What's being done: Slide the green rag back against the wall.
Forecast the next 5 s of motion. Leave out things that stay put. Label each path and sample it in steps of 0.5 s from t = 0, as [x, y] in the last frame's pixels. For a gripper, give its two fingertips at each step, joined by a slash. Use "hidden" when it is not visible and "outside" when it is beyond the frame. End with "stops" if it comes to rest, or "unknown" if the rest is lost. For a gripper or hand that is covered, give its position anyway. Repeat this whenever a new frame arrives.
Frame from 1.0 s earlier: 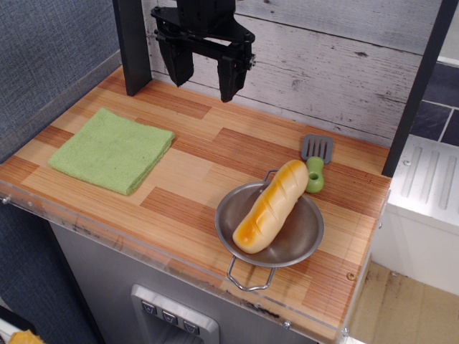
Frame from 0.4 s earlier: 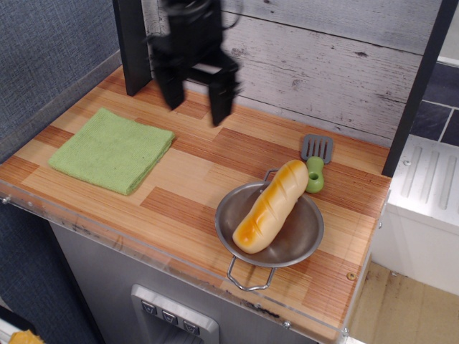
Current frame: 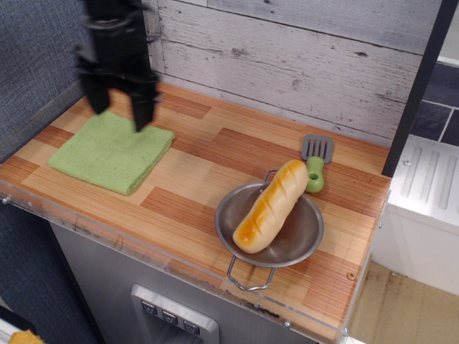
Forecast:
green rag: [112, 150] [112, 150] [112, 150] [119, 146] [130, 137] [185, 123] [209, 121] stops
black gripper: [100, 114]/[140, 131] [79, 134]/[119, 150] [81, 142]/[119, 158] [91, 144]/[128, 160] [106, 140]/[141, 156] [164, 126]/[195, 143] [189, 121]/[219, 139] [186, 92]/[221, 110] [181, 44]/[224, 62] [151, 63]/[199, 83] [151, 92]/[196, 113]

